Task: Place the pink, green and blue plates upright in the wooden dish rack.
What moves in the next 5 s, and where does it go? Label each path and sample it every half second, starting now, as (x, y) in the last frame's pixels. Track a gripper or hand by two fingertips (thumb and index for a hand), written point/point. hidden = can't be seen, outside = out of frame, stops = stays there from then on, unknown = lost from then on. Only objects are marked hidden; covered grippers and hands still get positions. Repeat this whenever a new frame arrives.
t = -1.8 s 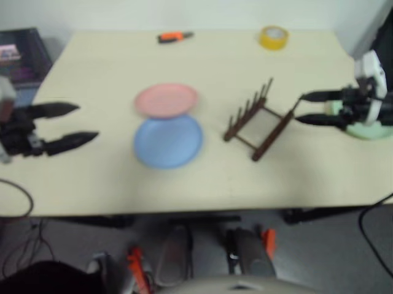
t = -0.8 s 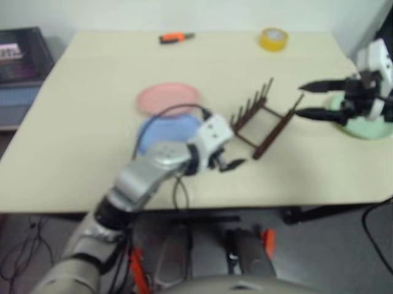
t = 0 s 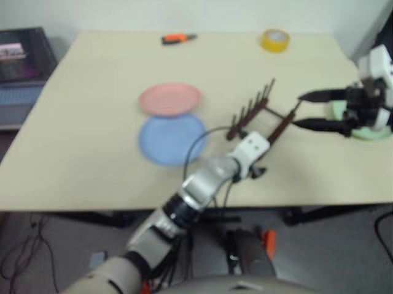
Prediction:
wooden dish rack: (263, 123) (263, 121) (264, 126) (286, 134) (286, 134) (286, 134) (285, 134) (282, 133) (276, 126) (272, 116) (270, 111)
left gripper: (250, 153)/(267, 169) (257, 152)/(263, 157) (242, 150)/(247, 154) (251, 153)/(255, 157) (250, 142)/(257, 162) (241, 119)/(245, 144) (253, 146)/(257, 160) (259, 159)/(262, 165) (255, 148)/(257, 152) (251, 136)/(253, 140) (252, 131)/(254, 135)
right gripper: (298, 98)/(291, 123) (292, 102)/(287, 127) (300, 107)/(294, 130) (325, 117)/(314, 142) (326, 122)/(316, 146) (340, 160)/(327, 176) (326, 165)/(322, 173) (313, 162)/(314, 166) (299, 148)/(300, 153) (289, 138)/(289, 142) (283, 136)/(283, 139)

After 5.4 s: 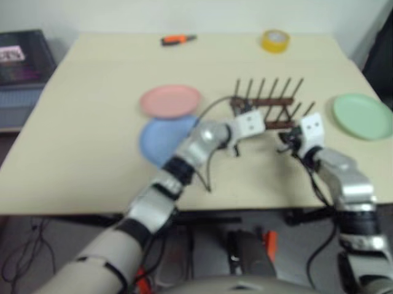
wooden dish rack: (268, 107) (267, 107) (269, 107) (268, 106) (267, 106) (268, 106) (266, 105) (265, 105) stops
pink plate: (171, 102) (169, 100) (170, 99) (170, 99) (172, 97) (181, 84) (199, 67) (194, 59) (201, 48) (250, 34) (315, 36)
green plate: (364, 116) (363, 116) (365, 117) (364, 116) (363, 116) (363, 116) (361, 115) (360, 114) (355, 111) stops
left gripper: (252, 127)/(255, 132) (203, 116)/(210, 112) (142, 101)/(154, 85) (149, 107)/(157, 99) (151, 98)/(156, 94) (155, 69)/(158, 65) (176, 38)/(180, 33) (171, 30)/(175, 25) outside outside (175, 95)/(185, 120)
right gripper: (279, 134)/(279, 137) (261, 113)/(252, 123) (250, 80)/(230, 99) (249, 79)/(228, 100) (242, 81)/(223, 105) (217, 86)/(202, 115) (194, 92)/(186, 120) (194, 95)/(191, 104) (202, 83)/(198, 87) (251, 51)/(248, 55) (318, 31)/(317, 35)

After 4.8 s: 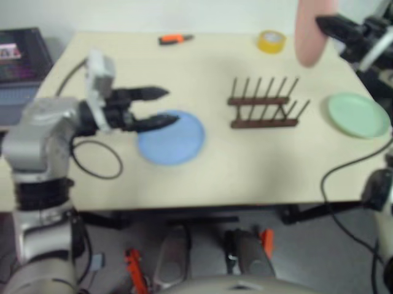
wooden dish rack: (265, 106) (259, 104) (263, 104) (265, 103) (263, 103) (268, 104) (273, 108) (271, 112) (271, 110) (268, 106) (269, 105)
pink plate: (316, 22) (313, 56) (311, 71) (309, 77) (307, 81) (315, 84) (320, 84) (316, 82) (318, 83) (321, 84) (321, 86)
left gripper: (170, 92)/(181, 118) (182, 99)/(192, 124) (182, 96)/(193, 122) (168, 95)/(181, 120) (117, 98)/(135, 117) (127, 113)/(144, 129) (166, 107)/(177, 131) (204, 117)/(210, 145) (198, 126)/(204, 154) (198, 127)/(204, 155) (203, 126)/(210, 154)
right gripper: (316, 17)/(316, 21) (321, 53)/(320, 56) (318, 62)/(317, 65) (315, 53)/(312, 60) (309, 36)/(299, 60) (272, 81)/(262, 106) (324, 84)/(311, 104) (323, 100)/(312, 121) (284, 108)/(276, 130) (242, 108)/(237, 129) (288, 90)/(286, 107)

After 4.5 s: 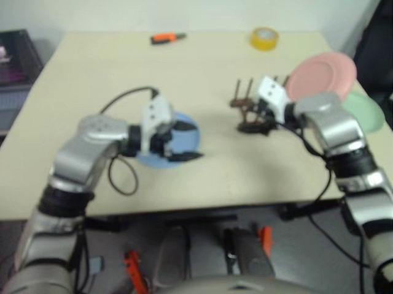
pink plate: (321, 84) (321, 86) (322, 87) (322, 87) (319, 83) (315, 83) (313, 83) stops
left gripper: (198, 127)/(204, 155) (203, 126)/(210, 154) (209, 124)/(215, 152) (216, 119)/(223, 145) (214, 120)/(223, 146) (214, 120)/(223, 146) (216, 122)/(225, 148) (220, 124)/(228, 150) (223, 127)/(232, 153) (224, 130)/(235, 155) (225, 132)/(236, 157)
right gripper: (242, 108)/(237, 129) (288, 90)/(286, 107) (335, 73)/(335, 85) (356, 64)/(358, 70) (345, 66)/(346, 70) (351, 66)/(353, 70) (353, 83)/(355, 91) (344, 107)/(345, 122) (337, 125)/(339, 140) (338, 125)/(340, 138) (343, 120)/(346, 125)

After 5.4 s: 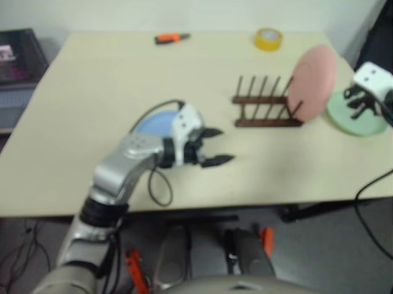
pink plate: (312, 83) (311, 83) (309, 82) (307, 82) stops
green plate: (357, 113) (356, 112) (354, 111) (352, 110) (351, 110) (351, 110) (351, 110) (350, 109) stops
left gripper: (223, 132)/(235, 157) (224, 126)/(235, 151) (227, 125)/(238, 150) (228, 126)/(239, 152) (227, 128)/(239, 153) (227, 129)/(239, 154) (224, 129)/(236, 154) (223, 124)/(235, 148) (217, 127)/(229, 151) stops
right gripper: (348, 103)/(350, 107) (352, 96)/(356, 114) (339, 107)/(342, 127) (331, 114)/(336, 133) (331, 118)/(339, 129) (333, 119)/(339, 125) (338, 112)/(348, 123) (332, 113)/(338, 128) (326, 119)/(331, 134) (329, 120)/(334, 127) (329, 120)/(334, 127)
human hand: outside outside outside outside (77, 293)/(93, 291) outside outside (43, 293)/(58, 293) (92, 293)/(112, 270) (101, 293)/(124, 265) (83, 293)/(122, 254)

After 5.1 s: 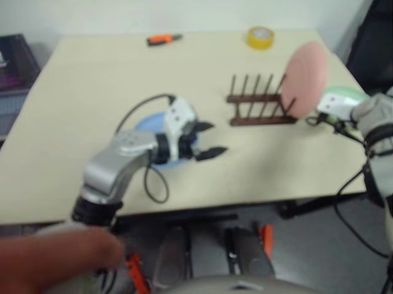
green plate: (348, 108) (344, 108) (346, 91) (334, 100) (338, 104) (340, 104) (349, 100) (358, 95) (378, 66) (365, 41) (325, 33)
left gripper: (215, 126)/(228, 148) (216, 125)/(228, 148) (215, 124)/(228, 146) (215, 124)/(228, 147) (215, 124)/(229, 147) (216, 124)/(229, 147) (213, 126)/(227, 148) (213, 126)/(227, 148) (214, 126)/(227, 148) (210, 123)/(224, 146) (205, 120)/(219, 143)
right gripper: (329, 120)/(334, 127) (324, 121)/(329, 126) (324, 119)/(328, 124) (324, 119)/(327, 126) (324, 118)/(326, 128) (320, 118)/(323, 128) (323, 115)/(326, 119) (334, 107)/(337, 111) (357, 82)/(360, 86) (350, 50)/(353, 54) (321, 27)/(324, 30)
human hand: (80, 293)/(122, 252) (103, 292)/(124, 257) (125, 289)/(154, 243) (116, 290)/(147, 240) (111, 289)/(134, 244) (119, 278)/(129, 240) (122, 284)/(129, 245) outside outside outside outside

